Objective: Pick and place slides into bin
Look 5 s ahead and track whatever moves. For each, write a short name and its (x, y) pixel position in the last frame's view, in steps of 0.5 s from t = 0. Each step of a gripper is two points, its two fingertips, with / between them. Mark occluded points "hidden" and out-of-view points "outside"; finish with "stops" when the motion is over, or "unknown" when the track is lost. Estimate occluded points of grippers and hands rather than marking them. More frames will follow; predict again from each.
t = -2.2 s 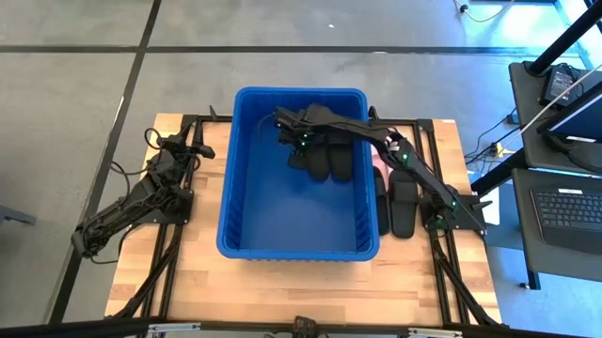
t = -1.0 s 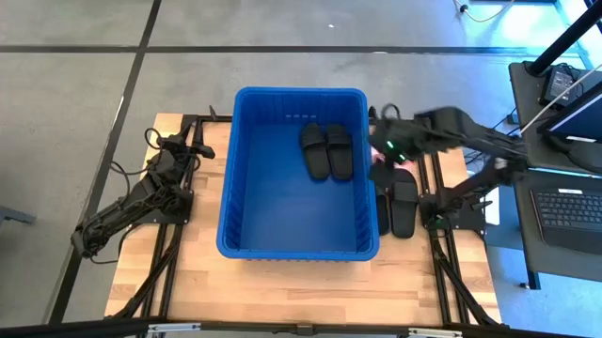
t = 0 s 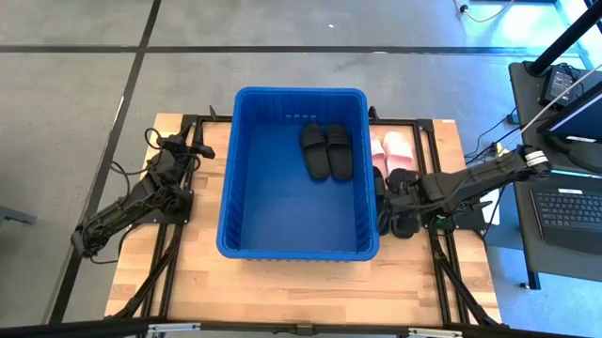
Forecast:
black slide sandal: (403, 203) (403, 203) (403, 204) (401, 201) (397, 188) (383, 153) (362, 106) (300, 107) (287, 125) (288, 141) (288, 146)
right gripper: (391, 212)/(391, 194) (391, 210)/(391, 194) (392, 207)/(392, 198) (390, 201)/(390, 197) (385, 190)/(385, 186) (377, 156)/(377, 152) (365, 109)/(365, 104) (302, 112)/(303, 108) (286, 129)/(287, 125) (284, 143)/(285, 139) (282, 147)/(283, 143)

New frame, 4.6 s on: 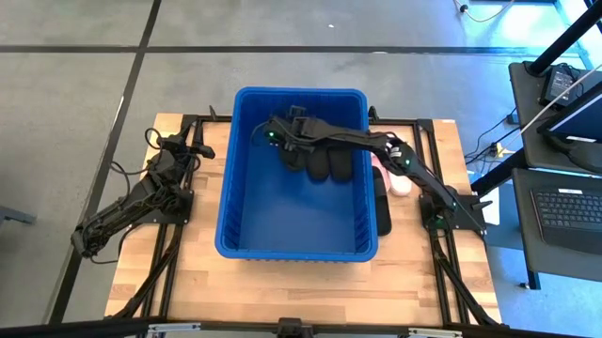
right gripper: (283, 146)/(284, 142) (282, 148)/(283, 143) (281, 150)/(282, 145) (280, 154)/(282, 142) (281, 151)/(284, 138) (291, 143)/(294, 129) (323, 133)/(327, 118) (351, 139)/(355, 123) (368, 147)/(372, 130) (377, 166)/(379, 149) (379, 193)/(379, 176)

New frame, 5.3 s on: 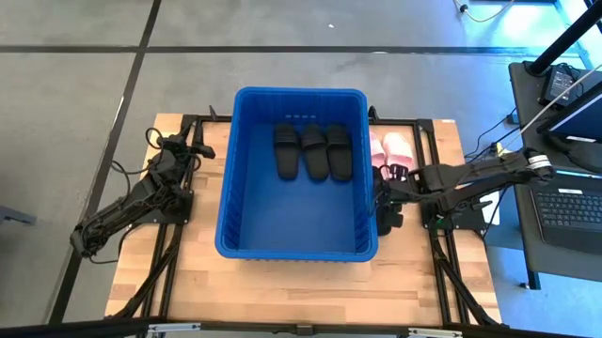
left gripper: (191, 124)/(187, 126) (189, 124)/(185, 126) (188, 124)/(184, 126) (188, 124)/(184, 126) (188, 124)/(184, 126) (188, 124)/(184, 126) (188, 124)/(184, 126) (187, 124)/(183, 125) (183, 124)/(180, 125) (178, 124)/(175, 125) (178, 124)/(175, 125)

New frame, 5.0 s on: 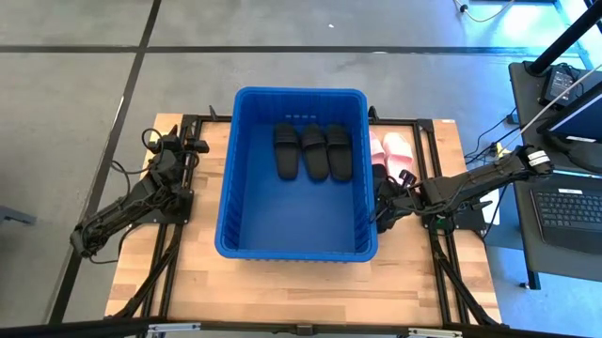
black slide sandal: (376, 198) (376, 199) (376, 200) (376, 200) (376, 200) (376, 200) (376, 200) (376, 200) (377, 200) (388, 206) (394, 201)

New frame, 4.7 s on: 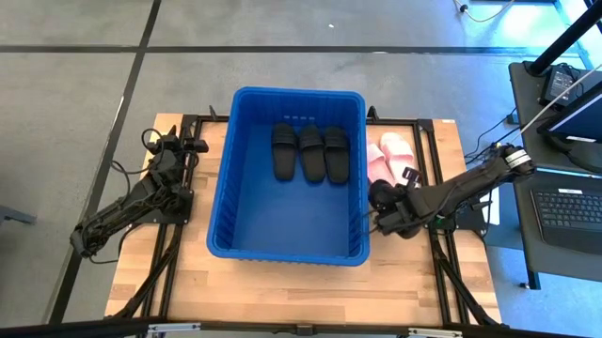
black slide sandal: (394, 209) (394, 195) (368, 171) (324, 141) (287, 118) (278, 128) stops
left gripper: (176, 125)/(173, 126) (176, 125)/(173, 126) (176, 125)/(173, 126) (176, 125)/(173, 126) (181, 125)/(176, 125) (206, 128)/(194, 120) (228, 132)/(221, 115) (243, 137)/(238, 118) (256, 144)/(246, 126) (268, 146)/(254, 129) (274, 147)/(260, 131)
right gripper: (387, 211)/(389, 207) (387, 198)/(389, 194) (362, 176)/(364, 172) (320, 147)/(322, 144) (285, 126)/(287, 123) (276, 134)/(278, 130) stops

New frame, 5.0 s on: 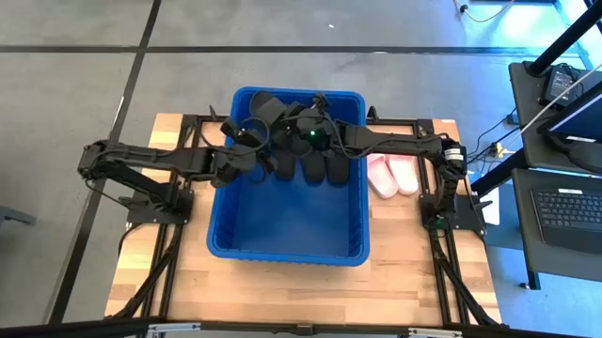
black slide sandal: (277, 126) (273, 129) (272, 129) (272, 128) (260, 124) (258, 124) (260, 127) (266, 133) (265, 142) (260, 145) (259, 146)
left gripper: (274, 147)/(260, 131) (269, 142)/(259, 131) (266, 136)/(263, 133) (266, 135)/(263, 132) (252, 131)/(250, 129) (249, 131)/(248, 127) (252, 133)/(251, 129) (259, 137)/(258, 133) (259, 145)/(258, 141) (254, 146)/(253, 143) (256, 151)/(252, 140)
right gripper: (277, 131)/(279, 127) (276, 132)/(277, 129) (276, 132)/(277, 129) (275, 136)/(278, 125) (276, 142)/(280, 123) (276, 144)/(281, 124) stops

